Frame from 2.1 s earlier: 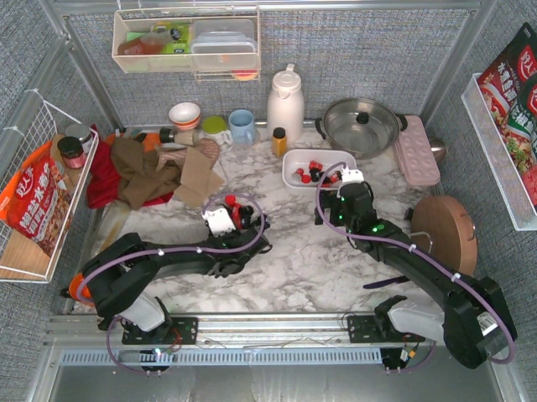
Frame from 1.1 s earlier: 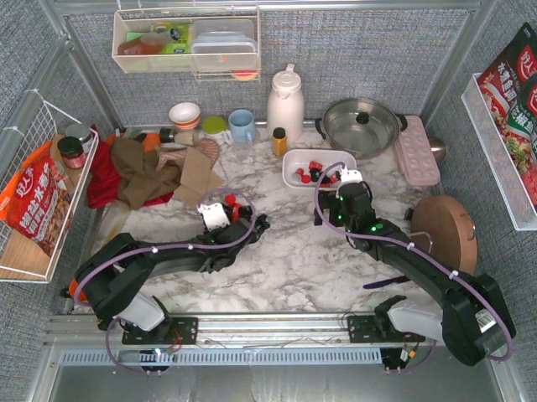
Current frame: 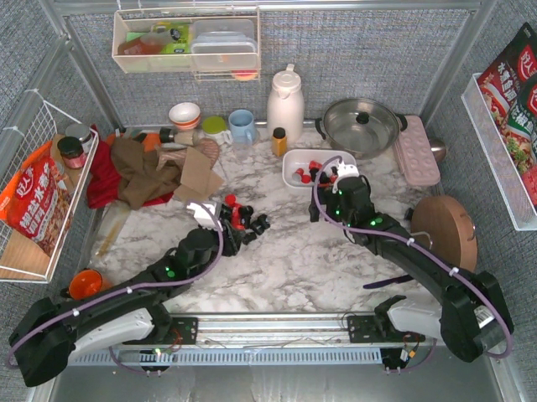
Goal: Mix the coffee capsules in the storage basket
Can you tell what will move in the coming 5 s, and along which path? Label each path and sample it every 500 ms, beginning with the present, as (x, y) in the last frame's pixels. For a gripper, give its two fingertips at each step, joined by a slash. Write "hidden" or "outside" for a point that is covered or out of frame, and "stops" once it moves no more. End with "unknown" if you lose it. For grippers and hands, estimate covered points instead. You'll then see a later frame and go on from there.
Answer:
red coffee capsule: hidden hidden (263, 240) (263, 240) hidden (277, 260) (289, 262) (289, 262) (289, 262) hidden hidden
robot's left gripper: (236, 230)/(245, 230) (249, 232)/(256, 238) (264, 231)/(271, 239) (269, 230)/(276, 238) (270, 230)/(277, 239) (266, 226)/(278, 240) (253, 238)/(267, 252) (277, 251)/(285, 274) (284, 254)/(289, 274) (288, 256)/(291, 270) (288, 257)/(290, 265)
robot's right gripper: (309, 207)/(336, 205) (286, 219)/(311, 208) (264, 234)/(284, 221) (261, 240)/(276, 230) (263, 240)/(273, 234) (268, 237)/(276, 231) (290, 215)/(309, 206) (310, 217)/(331, 207) (316, 218)/(337, 208) stops

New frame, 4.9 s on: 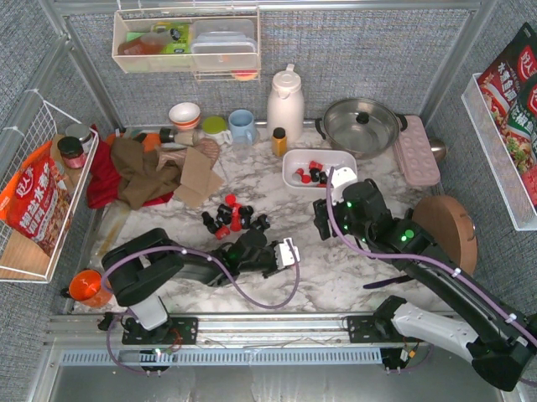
red coffee capsule: hidden (279, 237) (276, 234) (273, 231) (271, 229) (272, 227) (296, 207) (322, 185) hidden hidden hidden
robot's left gripper: (289, 258)/(290, 266) (279, 240)/(284, 248) (275, 224)/(280, 232) (273, 221)/(279, 230) (274, 222)/(280, 231) (270, 216)/(282, 236) (242, 211)/(267, 232) (201, 228)/(230, 226) (201, 237)/(223, 236) (213, 231)/(228, 231) (220, 227)/(233, 229)
robot's right gripper: (315, 222)/(336, 212) (297, 226)/(317, 216) (272, 223)/(291, 214) (268, 228)/(283, 220) (270, 228)/(279, 223) (271, 227)/(279, 223) (289, 197)/(299, 193) (310, 164)/(326, 163) (311, 174)/(337, 172) (316, 202)/(341, 199) (314, 202)/(338, 199)

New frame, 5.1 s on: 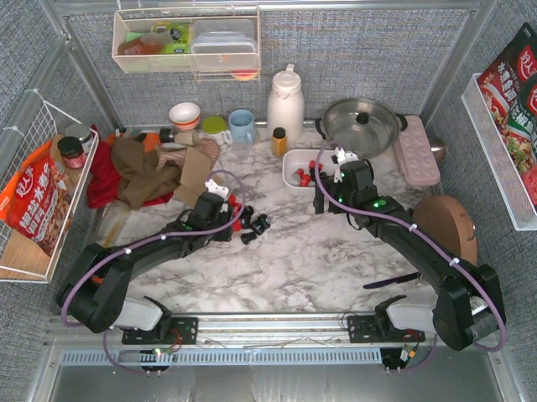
robot's left gripper: (221, 229)/(233, 231) (222, 235)/(232, 236) (224, 236)/(232, 238) (230, 229)/(238, 231) (253, 227)/(259, 235) (264, 228)/(270, 236) (265, 228)/(271, 236) (265, 228)/(271, 236) (259, 224)/(270, 239) (237, 223)/(256, 237) (231, 226)/(255, 232)
robot's right gripper: (314, 202)/(338, 199) (313, 203)/(337, 200) (313, 203)/(337, 200) (311, 202)/(335, 198) (279, 214)/(297, 206) (258, 232)/(274, 221) (259, 235)/(275, 224) (258, 234)/(269, 227) (259, 233)/(268, 228) (287, 192)/(298, 188) (314, 165)/(333, 163)

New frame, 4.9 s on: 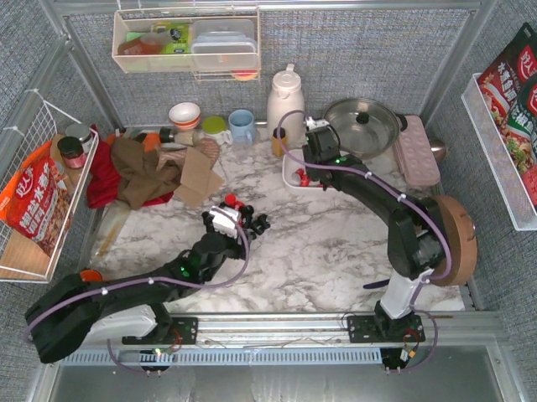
robot's left gripper: (230, 227)/(253, 235) (236, 225)/(260, 228) (241, 233)/(264, 227) (238, 239)/(257, 233) (238, 236)/(259, 233) (245, 236)/(262, 237) (250, 236)/(261, 238) (261, 226)/(271, 231) (277, 216)/(285, 226) stops
robot's right gripper: (312, 169)/(324, 167) (320, 176)/(344, 173) (320, 190)/(344, 188) (316, 194)/(340, 192) (314, 196)/(337, 194) (312, 197)/(335, 195) (312, 196)/(335, 194) (300, 202)/(320, 198) (281, 218)/(294, 214) (275, 224)/(286, 221) (278, 222)/(282, 221)

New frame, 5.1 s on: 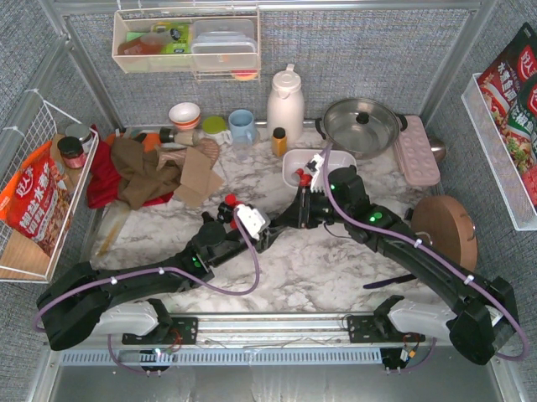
black coffee capsule: (273, 220) (272, 219) (271, 219) (270, 219) hidden hidden hidden hidden hidden hidden (331, 168)
robot's left gripper: (280, 215)/(287, 226) (268, 208)/(286, 231) (235, 213)/(262, 223) (219, 223)/(248, 224) (213, 228)/(241, 226) (209, 231)/(236, 228) (209, 232)/(236, 229) (209, 234)/(236, 231) (209, 234)/(236, 232) (227, 223)/(254, 224) (251, 219)/(272, 223)
robot's right gripper: (278, 222)/(281, 221) (281, 216)/(286, 215) (317, 178)/(324, 177) (306, 175)/(327, 170) (277, 209)/(293, 204) (263, 218)/(276, 214) (265, 219)/(275, 215) (268, 217)/(277, 214) (307, 173)/(317, 172) (326, 161)/(343, 163) (330, 193)/(348, 195)

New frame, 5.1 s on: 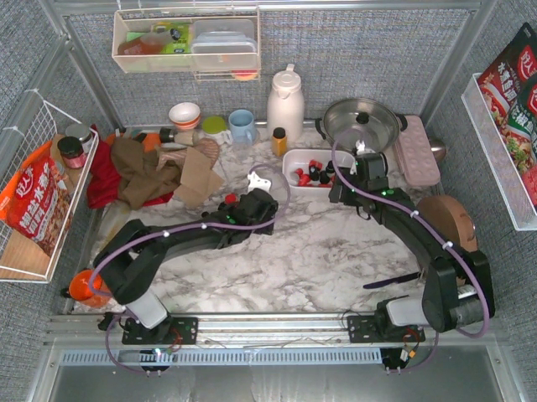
black coffee capsule: hidden hidden hidden hidden (277, 218) (280, 218) (282, 217) (295, 202) hidden hidden hidden
robot's left gripper: (254, 219)/(272, 222) (251, 225)/(266, 228) (253, 223)/(264, 226) (255, 220)/(264, 223) (274, 218)/(281, 224) (279, 212)/(286, 219) (278, 212)/(287, 222) (251, 210)/(274, 224) (223, 218)/(250, 220) (224, 220)/(244, 220) (233, 219)/(244, 219)
robot's right gripper: (329, 194)/(347, 196) (324, 192)/(340, 194) (322, 193)/(338, 194) (314, 190)/(330, 191) (282, 205)/(296, 202) (276, 217)/(288, 213) (277, 217)/(285, 215) (302, 193)/(312, 191) (324, 176)/(343, 175) (317, 183)/(338, 181) (312, 188)/(333, 186)

